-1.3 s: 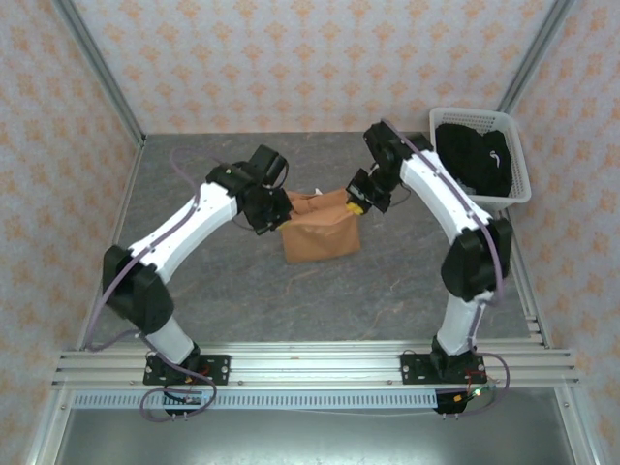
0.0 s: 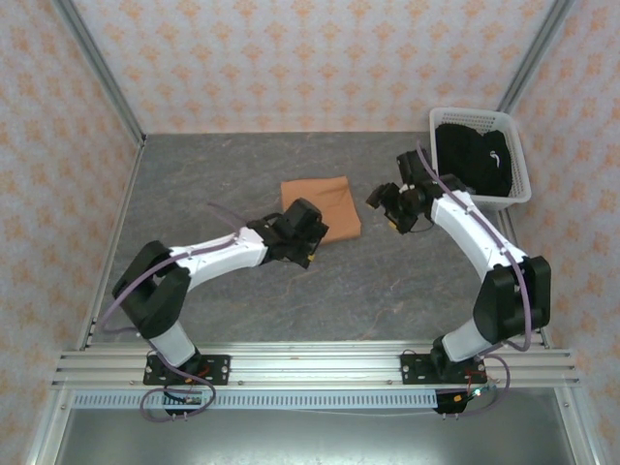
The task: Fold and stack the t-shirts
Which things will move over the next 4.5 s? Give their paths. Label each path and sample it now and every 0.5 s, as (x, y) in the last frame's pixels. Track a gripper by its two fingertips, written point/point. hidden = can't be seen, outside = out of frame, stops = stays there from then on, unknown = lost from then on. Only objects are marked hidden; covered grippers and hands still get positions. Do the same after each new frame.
folded orange t-shirt: (321, 210) (321, 210) (281, 182) (200, 170) (183, 166) stops
robot's left gripper: (311, 253)/(322, 232) (327, 243)/(328, 232) (287, 209)/(287, 208) (209, 189)/(209, 189) (187, 193)/(187, 192) (173, 209)/(187, 181) (163, 242)/(187, 212) (156, 251)/(192, 239) (172, 222)/(206, 213) (177, 224)/(211, 217)
robot's right gripper: (372, 205)/(390, 222) (373, 215)/(391, 231) (375, 216)/(392, 232) (375, 217)/(392, 233) (374, 218)/(390, 233) (369, 203)/(393, 227) (418, 197)/(446, 222) (440, 228)/(473, 244) (438, 215)/(469, 229) (425, 213)/(457, 223)

